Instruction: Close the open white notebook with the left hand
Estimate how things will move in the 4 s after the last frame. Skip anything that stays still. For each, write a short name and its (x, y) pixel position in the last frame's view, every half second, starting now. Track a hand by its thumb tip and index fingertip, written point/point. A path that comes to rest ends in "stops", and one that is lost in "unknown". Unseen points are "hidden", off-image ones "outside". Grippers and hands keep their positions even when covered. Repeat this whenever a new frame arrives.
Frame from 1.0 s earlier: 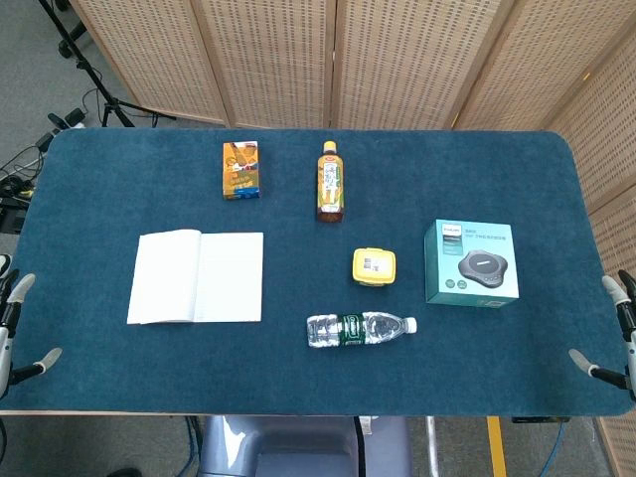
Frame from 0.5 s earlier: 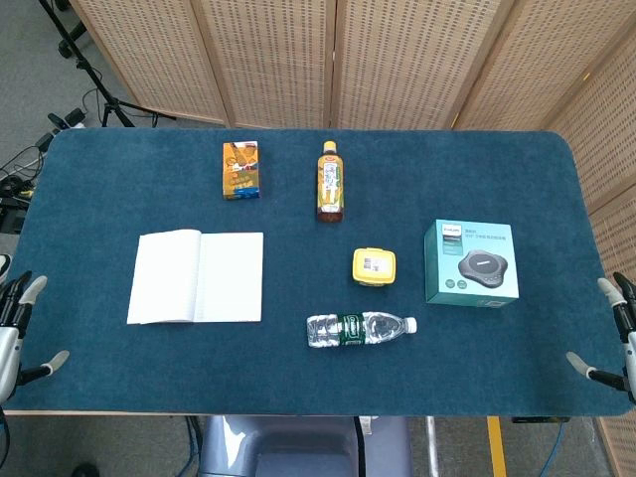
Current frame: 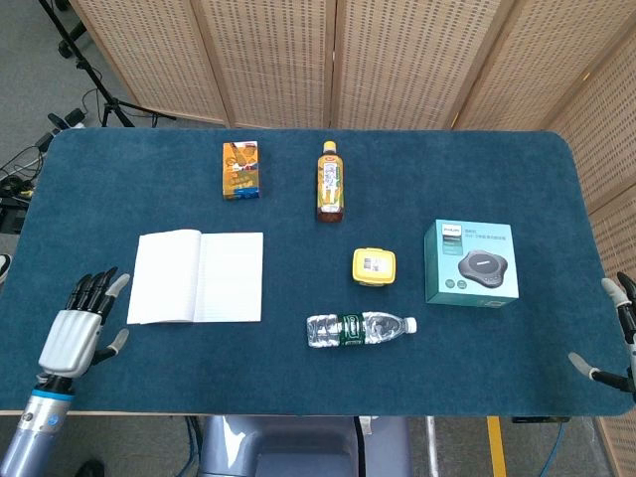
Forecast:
white notebook: (197, 277) (197, 277) (197, 277) (197, 277) (198, 276) (201, 272) (206, 266) (227, 270) (233, 273)
left robot hand: (126, 332)/(127, 276) (156, 330)/(160, 277) (159, 328)/(162, 277) (161, 326)/(164, 275) (163, 322)/(164, 272) (163, 311)/(166, 268) (174, 298)/(187, 266) (200, 304)/(220, 275) (211, 302)/(236, 271)

